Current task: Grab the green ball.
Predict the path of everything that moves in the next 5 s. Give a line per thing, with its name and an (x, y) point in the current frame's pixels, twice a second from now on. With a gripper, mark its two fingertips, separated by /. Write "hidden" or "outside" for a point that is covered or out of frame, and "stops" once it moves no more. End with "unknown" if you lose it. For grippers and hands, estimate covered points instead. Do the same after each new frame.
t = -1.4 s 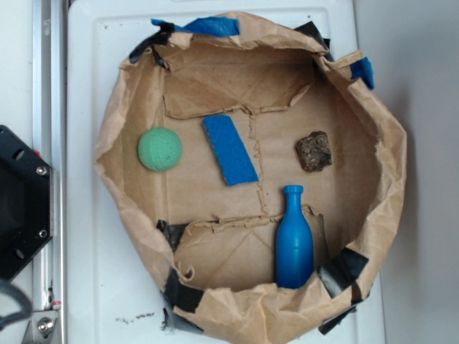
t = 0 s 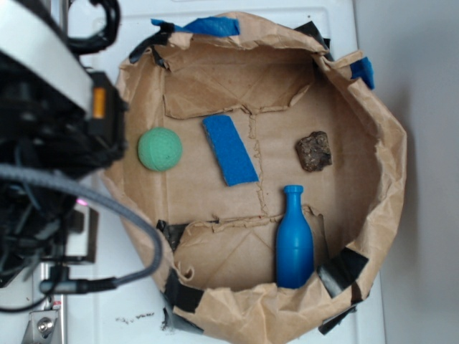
black robot gripper: (54, 122)/(43, 211) (111, 116)/(100, 202) (176, 107)/(164, 192) (176, 107)/(164, 192) (213, 103)/(203, 178) (207, 106)/(198, 174) (188, 115)/(180, 178) (170, 122)/(161, 182) (166, 120)/(158, 179) (165, 123)/(158, 168) (162, 122)/(156, 164)

